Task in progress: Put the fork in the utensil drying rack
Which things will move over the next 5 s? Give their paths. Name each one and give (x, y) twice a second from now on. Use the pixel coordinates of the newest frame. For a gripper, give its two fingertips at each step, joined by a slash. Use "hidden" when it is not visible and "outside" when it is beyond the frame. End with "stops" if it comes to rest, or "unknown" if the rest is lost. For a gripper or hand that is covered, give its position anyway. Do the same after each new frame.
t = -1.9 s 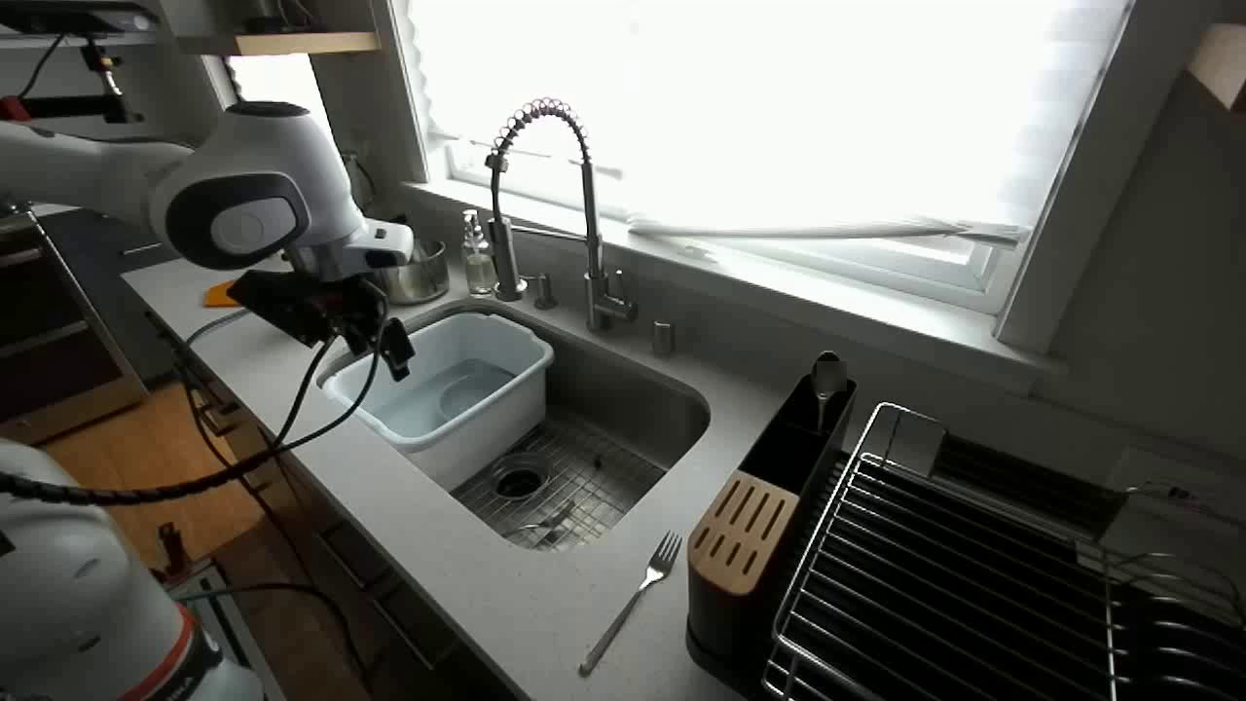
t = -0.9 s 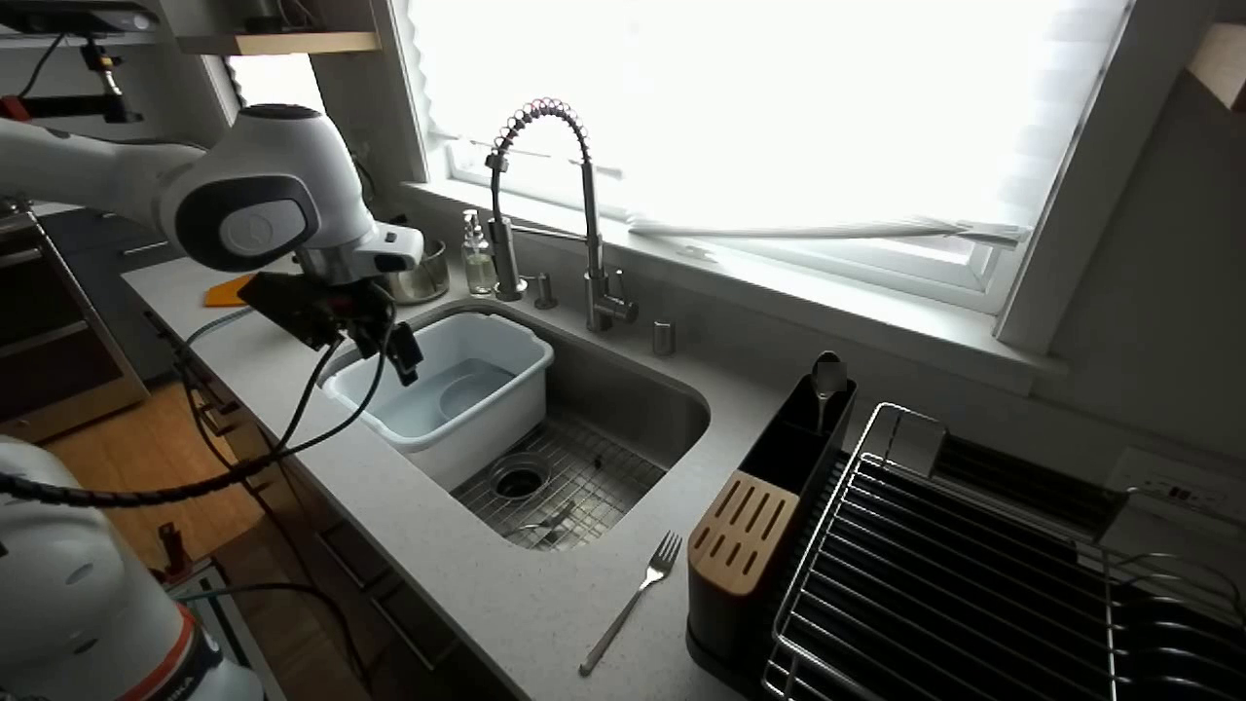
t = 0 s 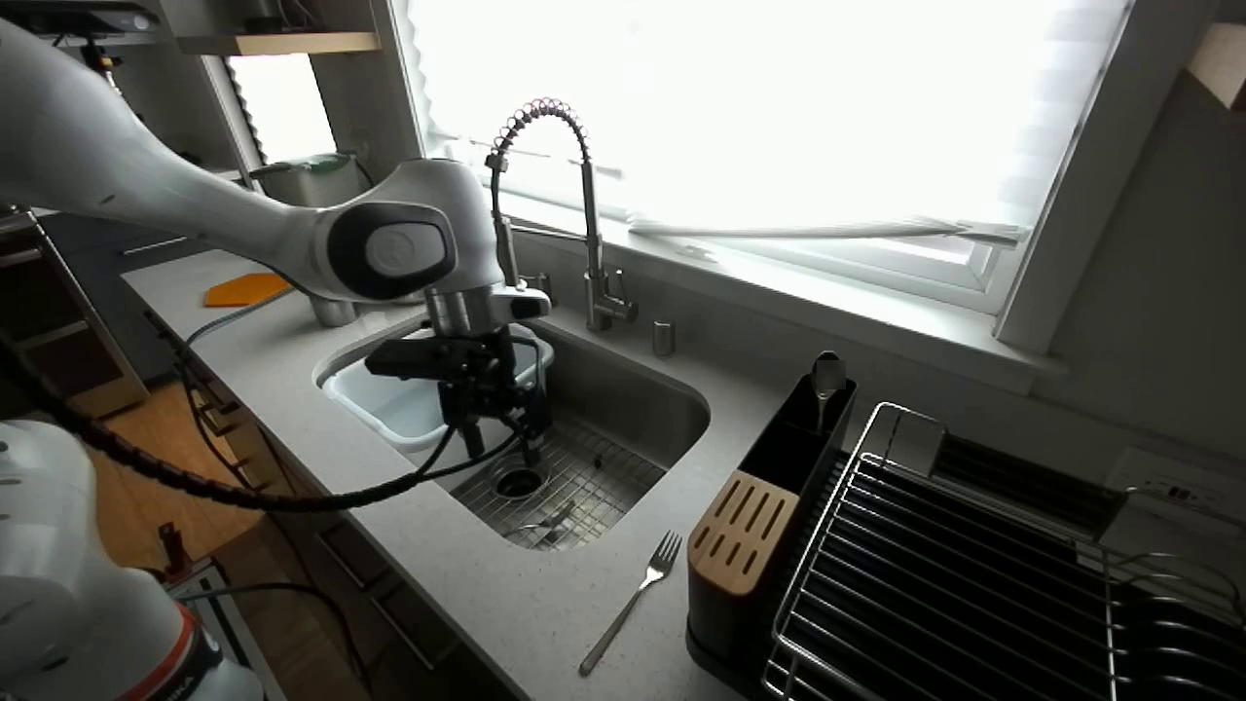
silver fork: (631, 602) (631, 602) (631, 602) (631, 602) (631, 602) (631, 602) (631, 602) (631, 591) (633, 572) (628, 540) (613, 491)
gripper: (534, 465)/(481, 457) (575, 518)/(517, 502) (602, 544)/(542, 517) (623, 549)/(565, 519) (632, 584)/(580, 540) (642, 592)/(592, 544) (645, 592)/(611, 559) (643, 578)/(638, 573) (643, 566)/(639, 563) (649, 538)/(645, 535) (646, 467)/(642, 464)

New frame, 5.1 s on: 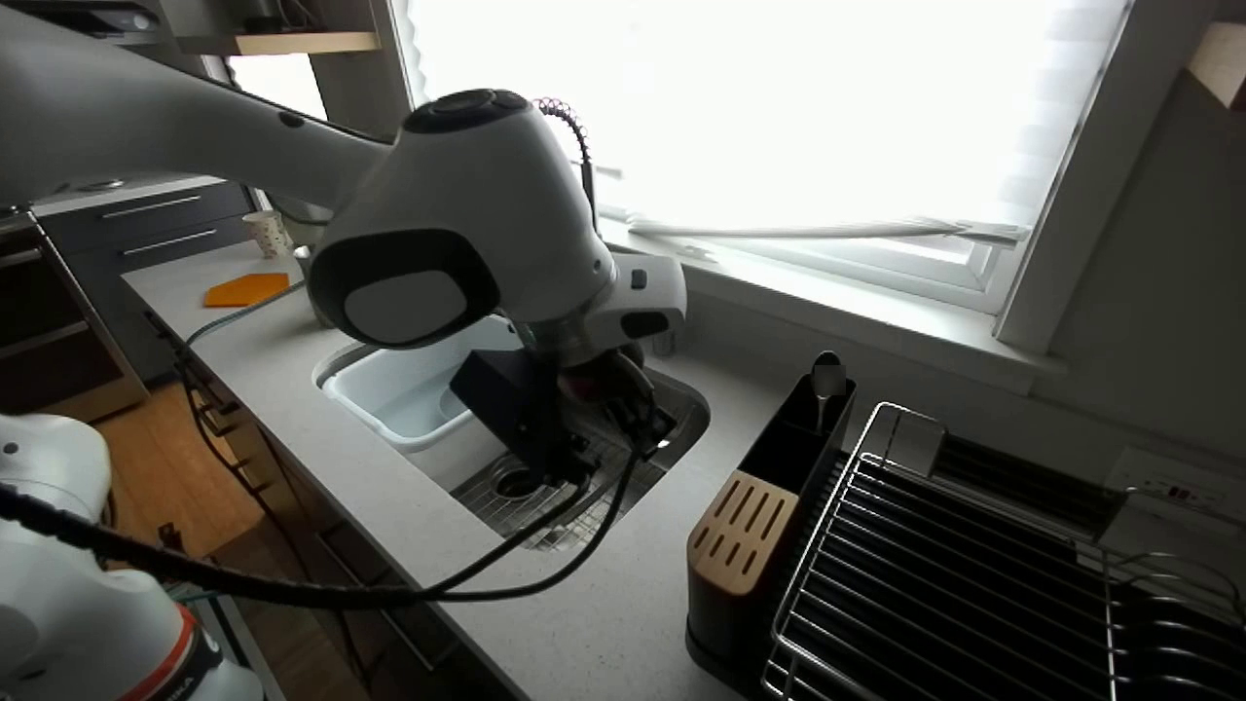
silver fork: (611, 485) (663, 422) (714, 360) (766, 312) (817, 325) (853, 346) (859, 384) (866, 422) (845, 439) (822, 454) (801, 468)
gripper: (648, 456)/(644, 453) (688, 361)/(684, 358) (695, 355)/(690, 353) (785, 302)/(780, 300) (840, 334)/(836, 331) (880, 344)/(876, 340) (892, 391)/(888, 387) (885, 419)/(882, 414) (863, 440)/(860, 435) (850, 444)/(848, 440) (856, 455)/(833, 415)

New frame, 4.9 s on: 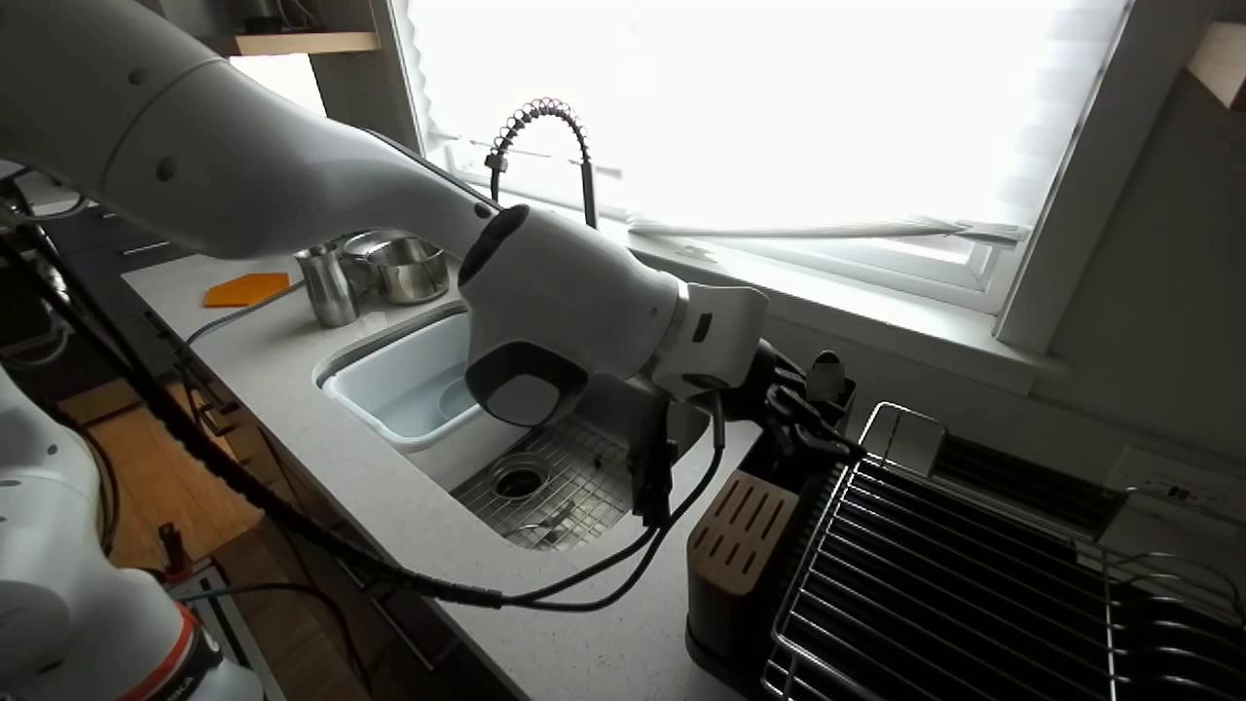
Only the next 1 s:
gripper: (856, 456)/(836, 421) (864, 444)/(824, 379) (857, 394)/(814, 329)

